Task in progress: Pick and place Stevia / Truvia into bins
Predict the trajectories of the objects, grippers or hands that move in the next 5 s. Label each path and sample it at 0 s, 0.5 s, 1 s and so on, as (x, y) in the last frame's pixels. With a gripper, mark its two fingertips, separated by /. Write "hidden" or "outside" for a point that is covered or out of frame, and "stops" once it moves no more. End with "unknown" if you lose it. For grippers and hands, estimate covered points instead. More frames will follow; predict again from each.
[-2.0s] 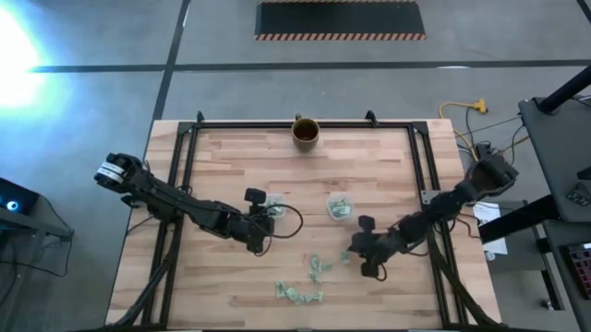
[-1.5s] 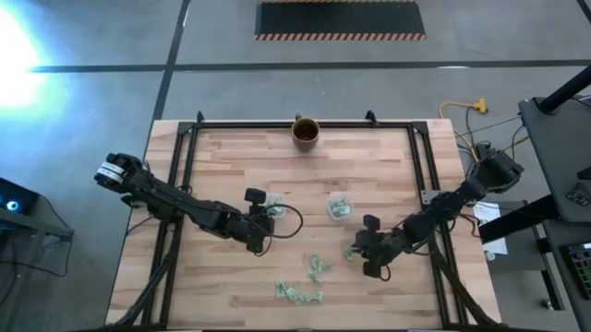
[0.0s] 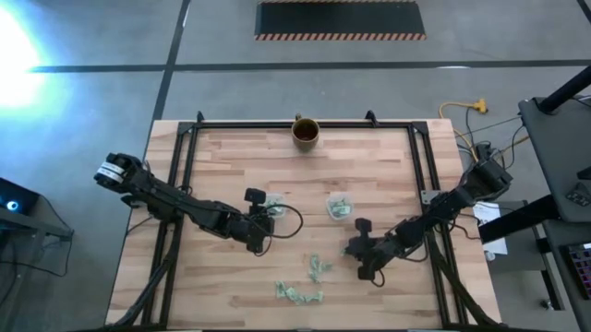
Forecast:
green sweetener packet: (344, 251) (342, 235) (343, 202) stops
robot's left gripper: (274, 213)/(273, 219) (273, 213)/(273, 219) (273, 213)/(273, 219) (274, 213)/(273, 219) (277, 218)/(276, 223) (281, 261)/(279, 267) (286, 279)/(282, 285) (283, 288)/(280, 293) (285, 281)/(282, 286) (285, 278)/(283, 281) (284, 279)/(283, 279)
robot's right gripper: (345, 251)/(345, 251) (340, 233)/(340, 233) (342, 199)/(342, 199) (341, 202)/(341, 200) (341, 203)/(343, 196) (345, 222)/(345, 214) stops

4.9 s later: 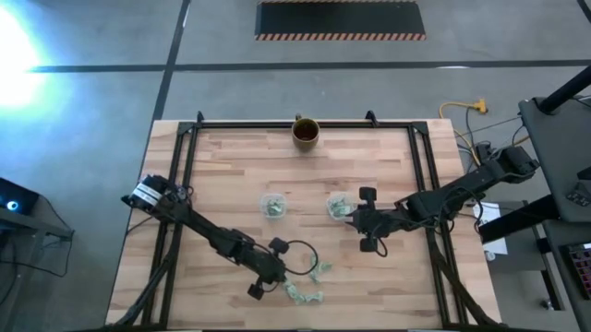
green sweetener packet: (285, 285) (282, 273) (278, 222) (279, 202) (279, 204) stops
robot's left gripper: (284, 279)/(284, 280) (283, 269)/(283, 270) (278, 214)/(278, 214) (278, 198)/(278, 198) (276, 201)/(276, 202) (274, 204)/(274, 205) (275, 199)/(275, 207) (274, 203)/(274, 212) stops
robot's right gripper: (346, 221)/(346, 217) (346, 221)/(346, 217) (346, 221)/(346, 217) (346, 221)/(346, 217) (346, 221)/(346, 217) (346, 221)/(346, 217) (344, 222)/(344, 218) (334, 247)/(333, 244) (321, 256)/(320, 252) (319, 261)/(316, 252) (317, 261)/(314, 251)

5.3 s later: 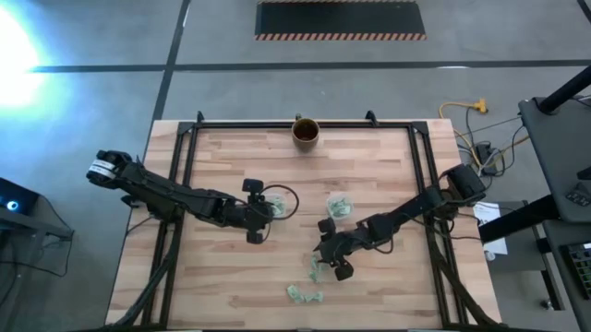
green sweetener packet: (315, 262) (315, 262) (315, 262) (315, 262) (317, 252) (327, 225) (336, 205) stops
robot's right gripper: (317, 260)/(314, 252) (317, 260)/(314, 252) (314, 260)/(312, 251) (314, 258)/(313, 253) (312, 254)/(312, 254) (328, 212)/(328, 212) (341, 199)/(341, 199) (341, 202)/(342, 196) (336, 246)/(335, 237) (335, 265)/(333, 258) (332, 268)/(330, 261)

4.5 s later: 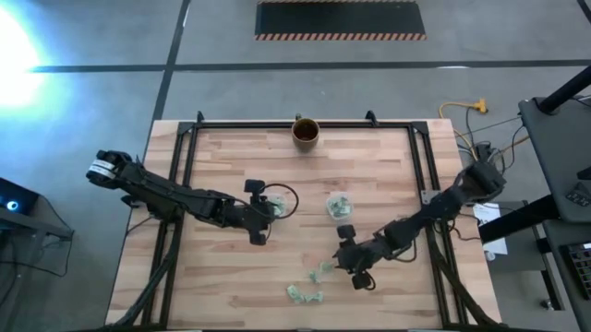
green sweetener packet: (325, 267) (326, 267) (329, 258) (335, 239) (344, 203) stops
robot's left gripper: (277, 204)/(277, 213) (277, 205)/(277, 213) (277, 205)/(278, 213) (277, 205)/(278, 213) (278, 205)/(278, 213) (278, 205)/(278, 213) (278, 205)/(278, 213) (279, 211)/(279, 219) (302, 252)/(298, 260) (312, 266)/(308, 274) (316, 273)/(311, 280)
robot's right gripper: (335, 265)/(333, 258) (332, 268)/(330, 261) (330, 265)/(330, 264) (339, 237)/(338, 236) (349, 201)/(349, 201) (345, 203)/(345, 202) (344, 205)/(345, 203) (340, 210)/(341, 202) (347, 225)/(347, 218) (355, 221)/(355, 215) (356, 221)/(356, 216)

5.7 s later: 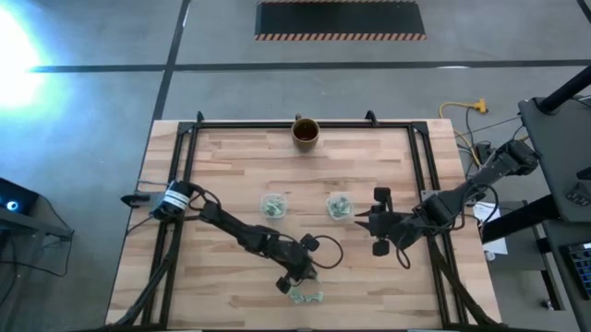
green sweetener packet: (315, 278) (315, 275) (305, 250) (283, 217) (276, 205) stops
robot's left gripper: (316, 274)/(314, 277) (315, 275)/(315, 275) (309, 247)/(309, 247) (281, 209)/(281, 209) (274, 200)/(274, 200) (279, 201)/(279, 201) (276, 199)/(276, 203) (283, 221)/(282, 227) (291, 271)/(287, 277) (295, 288)/(291, 293) (296, 291)/(292, 296)

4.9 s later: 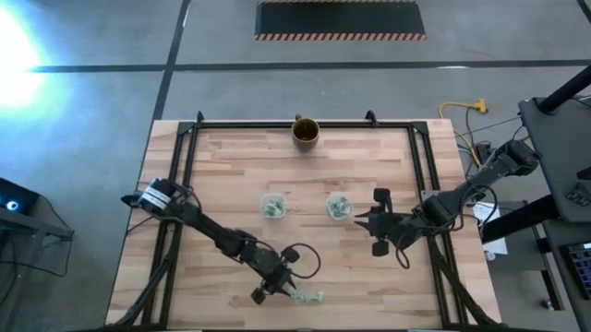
green sweetener packet: (295, 294) (295, 294) (297, 291) (294, 267) (286, 230) (282, 217) (279, 210) (277, 203) stops
robot's left gripper: (295, 290)/(291, 295) (295, 293)/(291, 298) (294, 287)/(294, 287) (296, 272)/(296, 272) (285, 229)/(285, 229) (273, 201)/(273, 201) (273, 201)/(273, 201) (271, 202)/(271, 202) stops
robot's right gripper: (355, 220)/(355, 217) (355, 221)/(355, 217) (355, 221)/(355, 217) (355, 221)/(355, 218) (355, 221)/(355, 218) (354, 221)/(354, 218) (355, 221)/(355, 218) (355, 221)/(355, 218) (354, 221)/(354, 218) (344, 264)/(342, 260) (321, 294)/(320, 291)

